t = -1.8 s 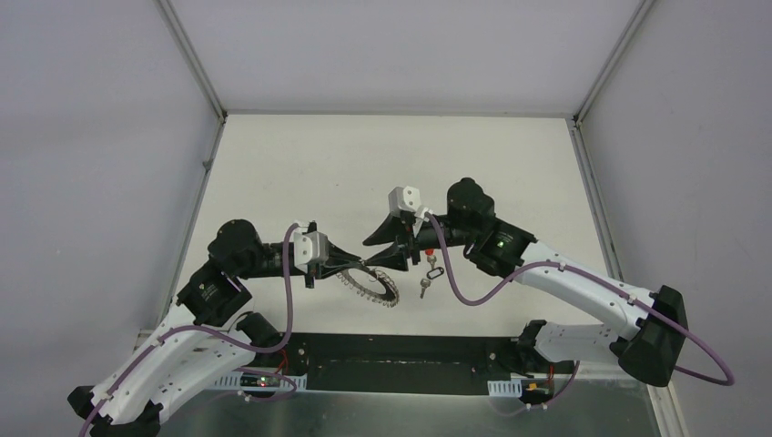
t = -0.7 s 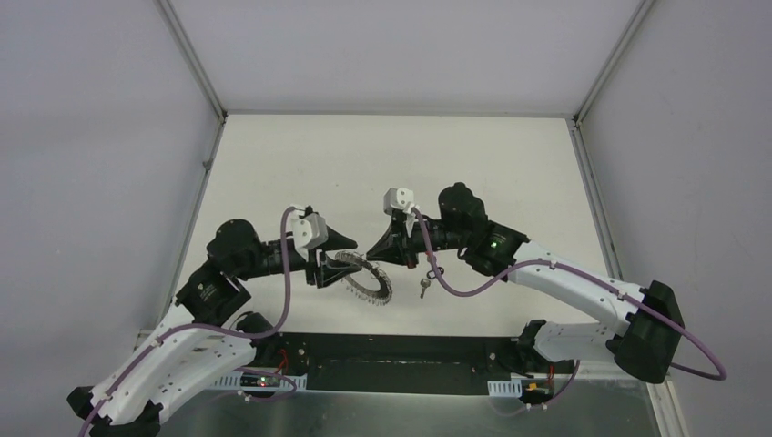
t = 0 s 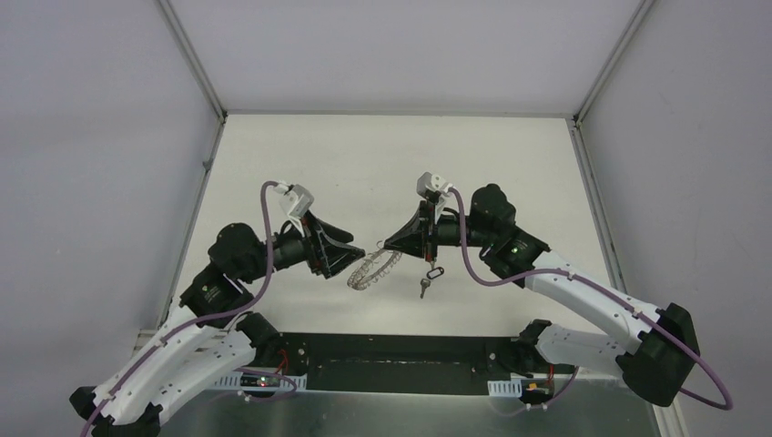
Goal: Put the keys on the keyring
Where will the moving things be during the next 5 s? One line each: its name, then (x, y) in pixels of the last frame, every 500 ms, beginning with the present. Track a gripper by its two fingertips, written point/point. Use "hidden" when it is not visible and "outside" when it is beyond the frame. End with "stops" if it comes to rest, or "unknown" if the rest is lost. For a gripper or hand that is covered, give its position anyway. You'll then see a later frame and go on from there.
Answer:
large metal keyring with small rings: (374, 268) (381, 269) (380, 267) (379, 265) (377, 264) (369, 270) (366, 273) (361, 275) stops
robot's left gripper: (352, 234)/(363, 249) (375, 241)/(377, 248) (378, 242)/(378, 243) (378, 243)/(379, 246) (377, 247)/(377, 247) (366, 249)/(366, 249) (360, 252)/(360, 252) (357, 257)/(357, 257) stops
robot's right gripper: (384, 245)/(384, 245) (382, 246)/(382, 246) (382, 248)/(382, 248) (382, 248)/(382, 248) (381, 248)/(381, 247) (384, 256)/(385, 229) (364, 267)/(363, 241) (358, 272)/(357, 246) (360, 259)/(360, 248) (361, 264)/(360, 250) (356, 263)/(356, 257)

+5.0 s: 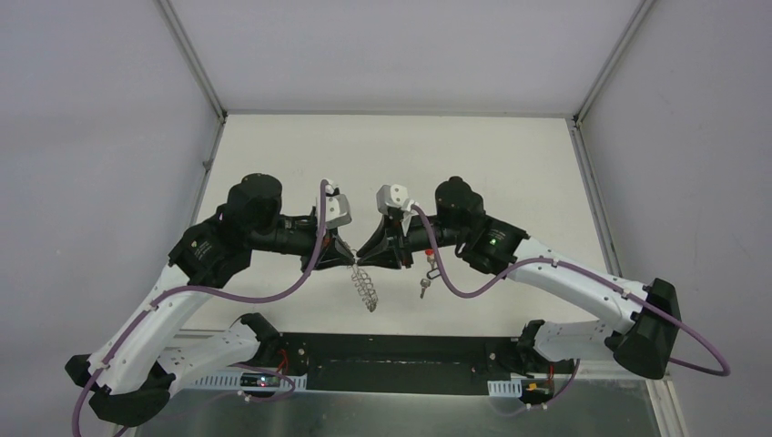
large metal keyring with small rings: (361, 278) (358, 281) (370, 266) (373, 263) (370, 266) (367, 269) (364, 272) (364, 275) (367, 272) (370, 269) (374, 266)
robot's left gripper: (356, 259)/(356, 259) (354, 253)/(356, 264) (356, 238)/(363, 258) (365, 250)/(366, 257) (363, 246)/(365, 256) (362, 244)/(363, 252) (366, 241)/(367, 249) (362, 247)/(363, 253) stops
robot's right gripper: (356, 263)/(356, 258) (354, 261)/(354, 261) (366, 254)/(366, 254) (368, 253)/(368, 253) (367, 253)/(367, 253) (366, 253)/(366, 253) (365, 255)/(365, 255) (365, 256)/(365, 256) (365, 255)/(365, 255) (365, 253)/(365, 252) (371, 261)/(379, 230)

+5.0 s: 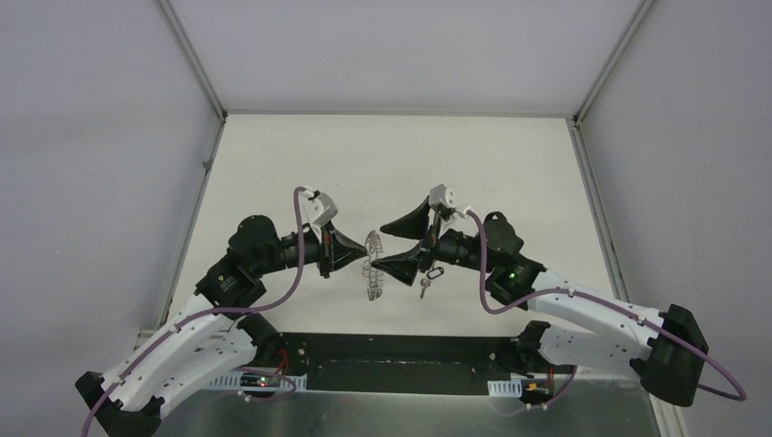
large metal keyring with small rings: (374, 266) (367, 277) (368, 277) (373, 274) (371, 275) (368, 275) (366, 275) (368, 277) (369, 280) (366, 286) (363, 293)
key with red tag: (431, 256) (431, 256) (431, 256) (431, 256) (431, 256) (431, 256) (430, 252) (428, 245) (424, 241) (410, 257) (396, 272)
robot's left gripper: (366, 249)/(366, 249) (370, 260)/(370, 260) (364, 262)/(364, 262) (368, 256)/(368, 256) (365, 253)/(365, 253) (362, 255)/(362, 255) (360, 259)/(360, 259) (359, 260)/(359, 260) (360, 260)/(360, 260) (362, 267)/(362, 267) (365, 271)/(365, 271)
robot's right gripper: (372, 261)/(380, 231) (397, 232)/(416, 222) (414, 228)/(433, 224) (425, 237)/(451, 244) (427, 245)/(435, 246) (426, 255)/(431, 255) (431, 256)/(432, 256) (428, 248)/(428, 248) (430, 234)/(430, 234) (418, 245)/(418, 245) (396, 269)/(396, 269)

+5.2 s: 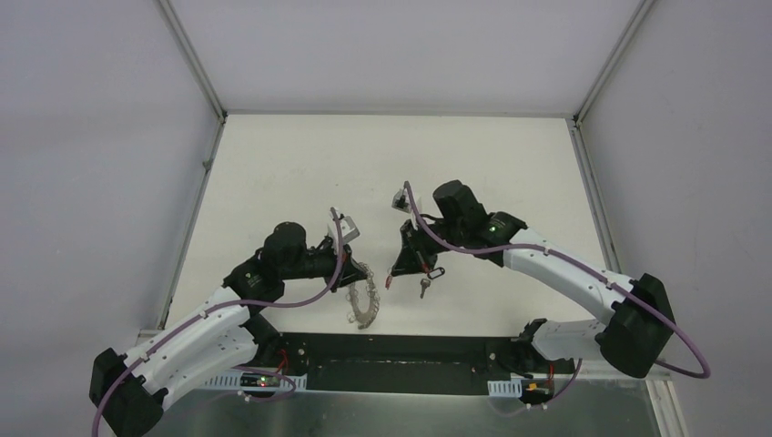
key with red tag: (390, 280) (383, 281) (377, 282) (376, 282) (378, 281) (380, 280) (380, 280) (376, 282) stops
robot's right gripper: (392, 273)/(392, 273) (385, 282)/(385, 282) (377, 284)/(377, 284) (376, 278)/(376, 278) stops

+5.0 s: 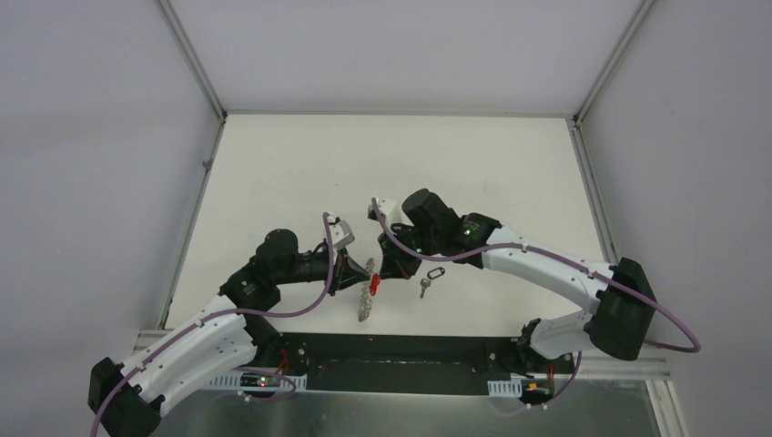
robot's right gripper: (381, 276)/(381, 276) (384, 278)/(384, 278) (377, 281)/(377, 281) (376, 277)/(376, 277) (375, 276)/(375, 276) (375, 274)/(375, 274) (378, 272)/(378, 272) (378, 277)/(379, 275) (384, 275)/(403, 244) (380, 293)/(387, 256) (370, 288)/(370, 273)

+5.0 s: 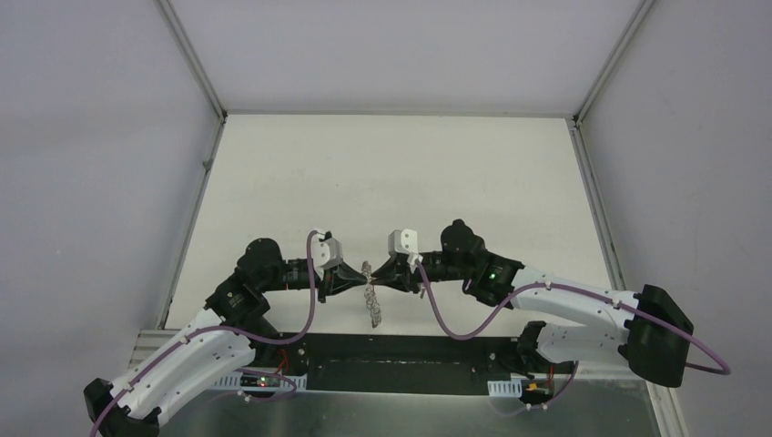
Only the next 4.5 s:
large metal keyring with small rings: (372, 295) (370, 295) (370, 295) (375, 298) (393, 302) (391, 301) (391, 301) (389, 301) (385, 294) (387, 292)
key with red tag: (373, 287) (373, 287) (373, 287) (384, 292) (398, 294) (397, 295) (397, 295) (393, 293) (389, 288) (391, 287)
robot's left gripper: (367, 278)/(367, 278) (367, 278)/(367, 278) (367, 279)/(367, 279) (363, 270)/(366, 281) (373, 266)/(375, 278) (387, 272)/(387, 284) (391, 284)/(391, 285) (389, 284)/(389, 284) (385, 278)/(385, 278) (386, 274)/(386, 274)
robot's right gripper: (370, 282)/(370, 279) (370, 283)/(370, 277) (369, 281)/(369, 281) (380, 287)/(380, 287) (394, 291)/(394, 291) (392, 289)/(392, 289) (392, 288)/(392, 288) (389, 292)/(391, 272) (395, 283)/(399, 263) (386, 279)/(386, 270)

